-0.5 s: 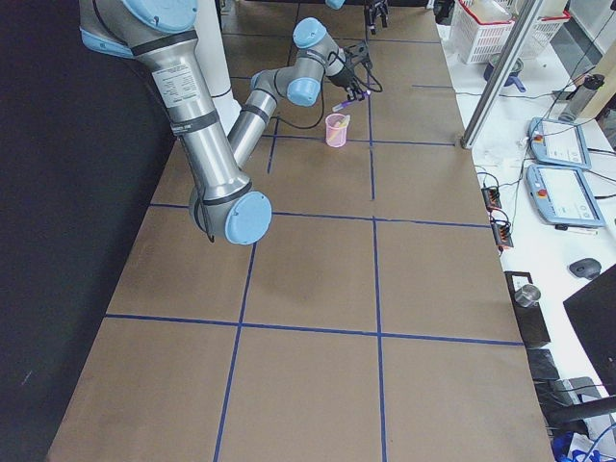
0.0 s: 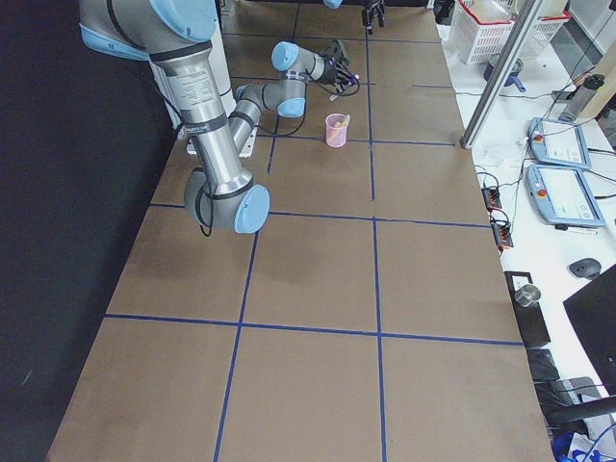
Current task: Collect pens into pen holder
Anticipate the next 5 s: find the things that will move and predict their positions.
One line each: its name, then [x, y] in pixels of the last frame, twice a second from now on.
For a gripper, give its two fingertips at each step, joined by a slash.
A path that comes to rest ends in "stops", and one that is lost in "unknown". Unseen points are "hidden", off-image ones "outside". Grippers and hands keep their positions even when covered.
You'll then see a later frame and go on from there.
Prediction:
purple pen: [345, 88] [345, 95] [345, 103] [344, 113] [338, 128] stops
robot's left gripper: [381, 28]/[371, 35] [378, 29]/[368, 37] [377, 30]/[368, 37] [378, 31]/[368, 38] [379, 30]/[369, 37] [380, 17]/[372, 25] outside/[367, 8] outside outside outside outside/[340, 1]
robot's right gripper: [352, 80]/[354, 83] [350, 89]/[352, 92] [351, 99]/[353, 102] [350, 98]/[354, 105] [344, 86]/[355, 102] [358, 129]/[367, 146] [369, 202]/[377, 223] [361, 268]/[365, 299] [345, 295]/[344, 329] [337, 303]/[333, 338] [334, 304]/[329, 339]

